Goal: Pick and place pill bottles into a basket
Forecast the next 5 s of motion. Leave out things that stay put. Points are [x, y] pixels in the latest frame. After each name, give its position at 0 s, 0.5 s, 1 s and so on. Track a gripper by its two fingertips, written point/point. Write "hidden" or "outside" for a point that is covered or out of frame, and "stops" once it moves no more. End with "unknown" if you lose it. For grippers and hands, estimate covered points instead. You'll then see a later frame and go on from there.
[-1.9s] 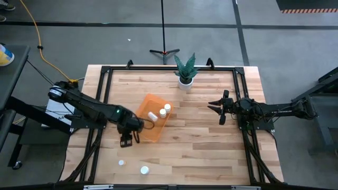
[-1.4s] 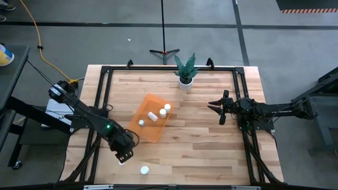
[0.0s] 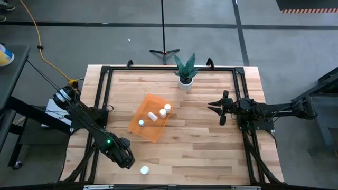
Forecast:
robot's left gripper: [118, 160]/[124, 164] [118, 160]/[125, 164] [119, 161]/[125, 165] [118, 161]/[124, 166] [118, 161]/[123, 166] [119, 161]/[122, 165] [123, 150]/[125, 155] [135, 128]/[137, 133] stops

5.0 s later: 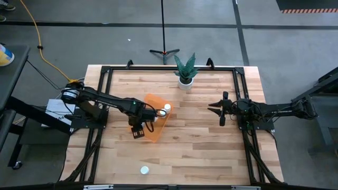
robot's left gripper: [136, 126]/[137, 131] [137, 126]/[138, 132] [139, 126]/[140, 133] [153, 152]/[148, 160] [151, 165]/[146, 173] [149, 164]/[144, 177] [148, 162]/[144, 175] [148, 166]/[145, 174] [149, 142]/[146, 150] [151, 126]/[149, 134] [149, 120]/[148, 127]

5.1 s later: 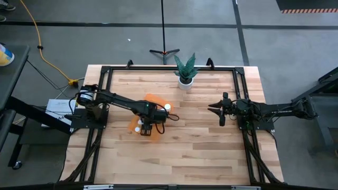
robot's left gripper: [149, 119]/[148, 127] [150, 117]/[149, 128] [160, 115]/[159, 124] [146, 115]/[146, 117] [134, 111]/[134, 113] [133, 112]/[133, 113] [133, 114]/[133, 115] stops

